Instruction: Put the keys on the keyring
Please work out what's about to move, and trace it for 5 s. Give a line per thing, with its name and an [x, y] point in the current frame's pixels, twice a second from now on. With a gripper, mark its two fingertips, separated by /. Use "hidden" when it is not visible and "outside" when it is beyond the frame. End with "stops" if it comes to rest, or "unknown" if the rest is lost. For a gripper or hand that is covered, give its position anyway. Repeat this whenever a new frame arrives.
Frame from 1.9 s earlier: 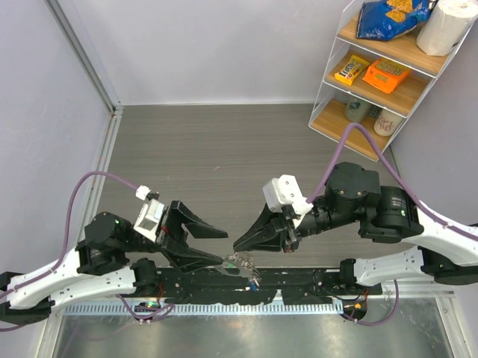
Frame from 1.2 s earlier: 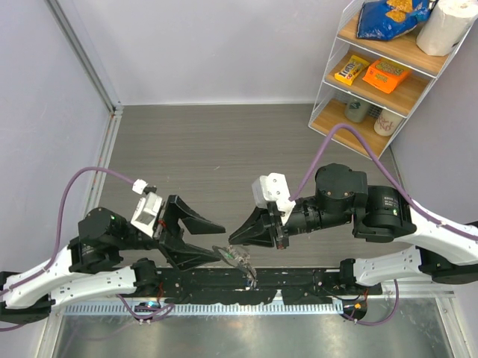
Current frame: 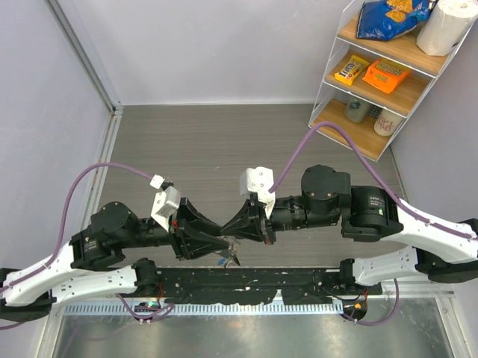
metal keyring with keys: [229, 250] [238, 247] [241, 248] [233, 250] [230, 249] [228, 247] [229, 249] [226, 252] [223, 254] [221, 255] [224, 237]
robot's left gripper: [229, 233]/[229, 243] [231, 237]/[231, 237] [228, 237]/[228, 237] [225, 237]/[224, 237] [224, 234]/[224, 234] [222, 232]/[222, 233] [224, 233]/[224, 234] [223, 235]/[223, 236] [219, 236]/[219, 237] [216, 236]/[216, 236] [201, 207]/[203, 220]
robot's right gripper: [222, 231]/[222, 230] [224, 230]/[225, 229] [239, 235]/[239, 234] [237, 242]/[237, 241] [232, 243]/[232, 242] [236, 248]/[236, 228] [235, 240]/[236, 219] [226, 236]/[227, 222] [219, 238]/[220, 231] [217, 237]/[217, 236] [227, 221]/[227, 220]

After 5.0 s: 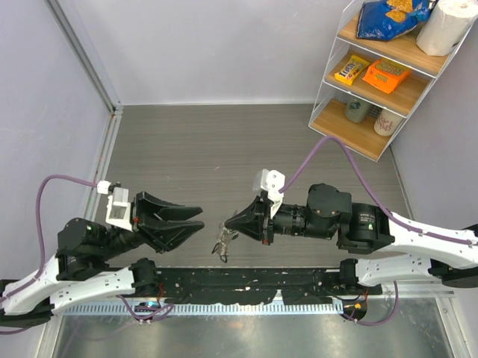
metal keyring with keys: [223, 239] [234, 219] [239, 210] [236, 205] [233, 216] [233, 216] [229, 211] [242, 215] [239, 206] [232, 197] [194, 187]
robot's left gripper: [202, 210]/[204, 222] [226, 205]/[234, 223] [228, 203]/[236, 220] [229, 199]/[238, 214] [229, 198]/[237, 208] [231, 198]/[233, 200] [231, 196]/[232, 196] [231, 194]/[231, 194] [217, 194]/[227, 210] [201, 198]/[212, 214] [186, 198]/[198, 213]
robot's right gripper: [226, 224]/[226, 223] [235, 197]/[235, 197] [239, 188]/[239, 187] [235, 191]/[235, 190] [232, 193]/[233, 192] [232, 193]/[232, 192] [233, 193]/[234, 193] [234, 197]/[235, 196] [239, 187]/[240, 186] [229, 180]/[230, 180] [191, 163]/[192, 163]

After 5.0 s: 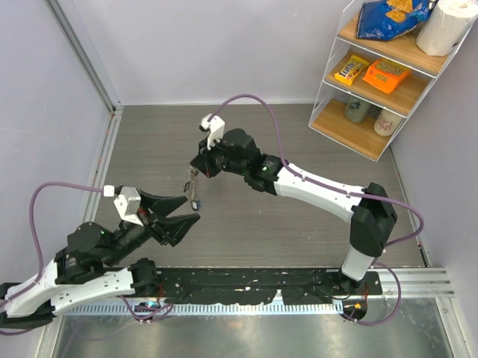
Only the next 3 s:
metal keyring with keys: [192, 186] [217, 202] [238, 209] stops
robot's left gripper: [188, 198]/[200, 213] [188, 200]/[200, 214] [199, 200]/[213, 214] [206, 199]/[219, 213] [201, 198]/[214, 212] [195, 196]/[214, 217] [191, 194]/[212, 215]
robot's right gripper: [192, 164]/[193, 163] [229, 201]/[229, 201] [257, 222]/[257, 222] [258, 221]/[259, 220] [255, 215]/[268, 210] [256, 194]/[279, 183] [271, 170]/[297, 162]

